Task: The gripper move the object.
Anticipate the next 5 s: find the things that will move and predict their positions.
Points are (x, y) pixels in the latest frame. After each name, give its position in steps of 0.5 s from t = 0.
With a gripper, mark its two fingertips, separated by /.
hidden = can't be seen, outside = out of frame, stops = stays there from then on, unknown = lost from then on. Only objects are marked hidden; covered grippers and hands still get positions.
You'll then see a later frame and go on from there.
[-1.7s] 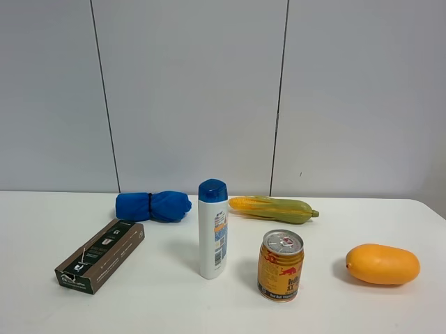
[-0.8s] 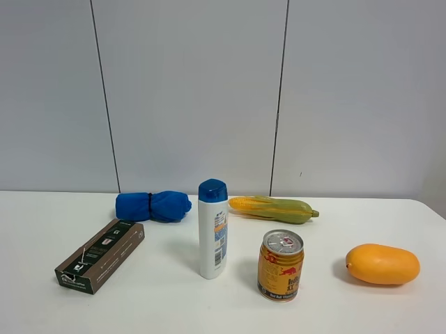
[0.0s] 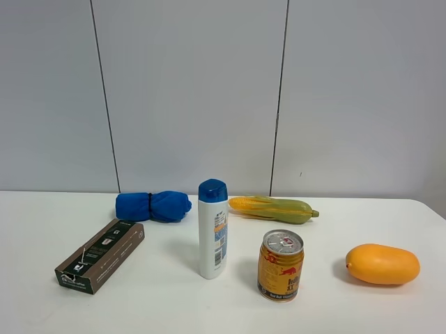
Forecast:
black robot gripper: outside outside (397, 151)/(445, 148) (322, 192)/(370, 174) (295, 210)/(338, 182) (284, 212)/(328, 182) (271, 225)/(316, 192) (255, 249)/(300, 215) (250, 262)/(296, 227) (254, 277)/(297, 241) (259, 281)/(296, 249)

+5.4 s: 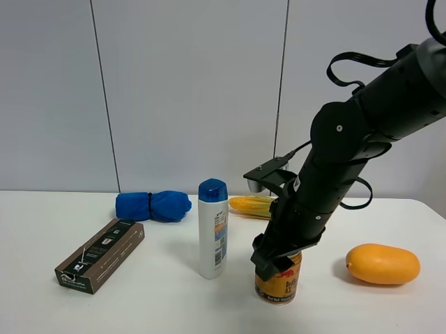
gold Red Bull can: (278, 268) (298, 255) (281, 217) (209, 141) (139, 127) (124, 166) (129, 195) (135, 233) (137, 252) (138, 261) (140, 265)
black robot gripper: (262, 277)/(292, 253) (280, 263)/(312, 240) (262, 224)/(297, 201) (187, 145)/(227, 123) (118, 135)/(159, 110) (106, 176)/(142, 150) (113, 206)/(145, 179) (119, 245)/(150, 217) (121, 264)/(152, 236) (123, 274)/(153, 245) (125, 277)/(154, 249)

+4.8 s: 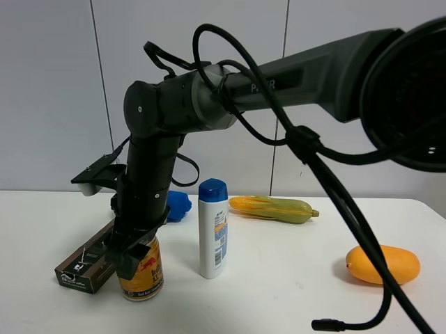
black robot gripper: (124, 277)/(154, 248) (125, 278)/(155, 249) (121, 278)/(151, 250) (114, 279)/(153, 241) (103, 255)/(145, 216) (91, 230)/(136, 191) (98, 161)/(151, 130) (119, 70)/(183, 52) (146, 64)/(208, 43) (167, 52)/(229, 31) outside

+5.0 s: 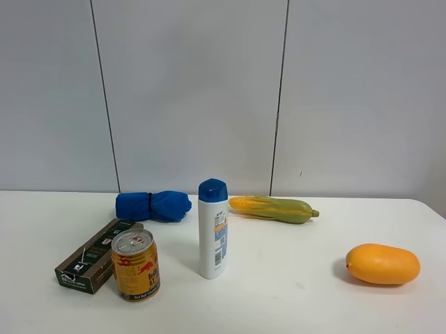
black robot gripper: outside (271, 94)/(365, 37) (397, 233)/(409, 154) outside outside outside outside outside outside outside outside

